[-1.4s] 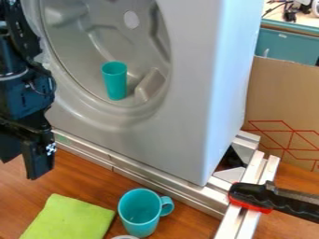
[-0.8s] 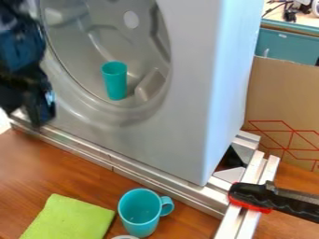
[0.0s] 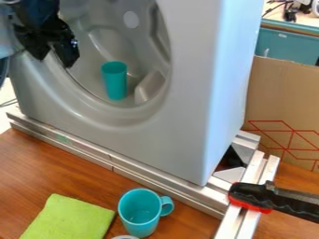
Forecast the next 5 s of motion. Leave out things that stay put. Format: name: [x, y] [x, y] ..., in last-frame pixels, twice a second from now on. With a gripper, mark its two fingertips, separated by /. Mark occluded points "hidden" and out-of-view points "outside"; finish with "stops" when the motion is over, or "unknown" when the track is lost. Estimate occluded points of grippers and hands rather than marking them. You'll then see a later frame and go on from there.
teal plastic tumbler: [115, 80] [115, 80] [115, 80] [115, 80] [114, 82] [115, 82] [110, 82] [99, 84] [43, 123] hidden hidden
black robot gripper: [69, 66]/[41, 59] [85, 68]/[58, 61] [96, 70]/[70, 64] [102, 72]/[77, 67] [109, 77]/[82, 74] [117, 80]/[89, 78] [110, 85]/[93, 83] [94, 86]/[85, 85] [39, 125]/[30, 121] outside outside

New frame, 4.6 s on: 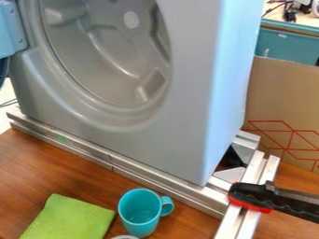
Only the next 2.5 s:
teal plastic tumbler: hidden hidden hidden [1, 200] [5, 202] [5, 206]
black robot gripper: outside outside outside [0, 205]/[0, 201] [2, 203]/[0, 197] [2, 199]/[0, 189]

